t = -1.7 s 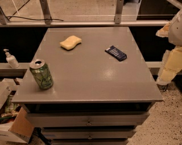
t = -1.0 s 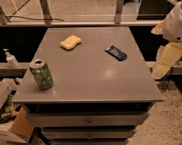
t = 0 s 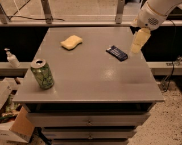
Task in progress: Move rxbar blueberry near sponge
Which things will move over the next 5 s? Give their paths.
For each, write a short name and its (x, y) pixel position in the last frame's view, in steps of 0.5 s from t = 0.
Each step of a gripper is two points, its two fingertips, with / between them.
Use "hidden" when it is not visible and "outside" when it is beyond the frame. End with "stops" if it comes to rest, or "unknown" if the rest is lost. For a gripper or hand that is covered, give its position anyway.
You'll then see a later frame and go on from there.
dark blue rxbar blueberry: (116, 53) (116, 53) (116, 53) (116, 53) (116, 53) (116, 53) (116, 52) (115, 49) stops
robot gripper: (131, 55)/(131, 25) (126, 54)/(127, 27) (123, 56)/(125, 29) (121, 58)/(123, 33) (119, 60)/(121, 37) (118, 61)/(119, 44) (118, 58)/(119, 49) (119, 52)/(119, 49) (114, 44)/(113, 42) (108, 39)/(108, 38) (110, 41)/(110, 39)

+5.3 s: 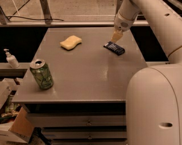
dark blue rxbar blueberry: (114, 48) (114, 48) (114, 48) (114, 48) (114, 48) (114, 48) (114, 47) (114, 47) (113, 47) (110, 43) (105, 39)
robot gripper: (113, 42)/(113, 40) (115, 49)/(116, 34) (116, 53)/(117, 30) (118, 55)/(119, 33) (118, 55)/(119, 39) (118, 54)/(119, 44) (119, 52)/(119, 48) (119, 52)/(119, 48) (119, 51)/(119, 48) (116, 47)/(116, 44) (111, 44)/(111, 40)

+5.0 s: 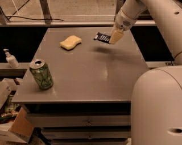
dark blue rxbar blueberry: (105, 39) (97, 39) (92, 40) (88, 42) (84, 44) (80, 46) (75, 46) (74, 47) (74, 49) stops
yellow sponge: (71, 42) (71, 42) (71, 42) (71, 42) (68, 43) (65, 44) (60, 44) (59, 45) stops
robot gripper: (111, 44)/(111, 40) (104, 43)/(104, 40) (99, 44)/(99, 41) (94, 45)/(94, 42) (90, 47)/(91, 44) (86, 49)/(86, 46) (81, 50)/(82, 46) (80, 50)/(81, 46) (80, 51)/(80, 44) (82, 55)/(79, 34) (88, 54)/(84, 29)

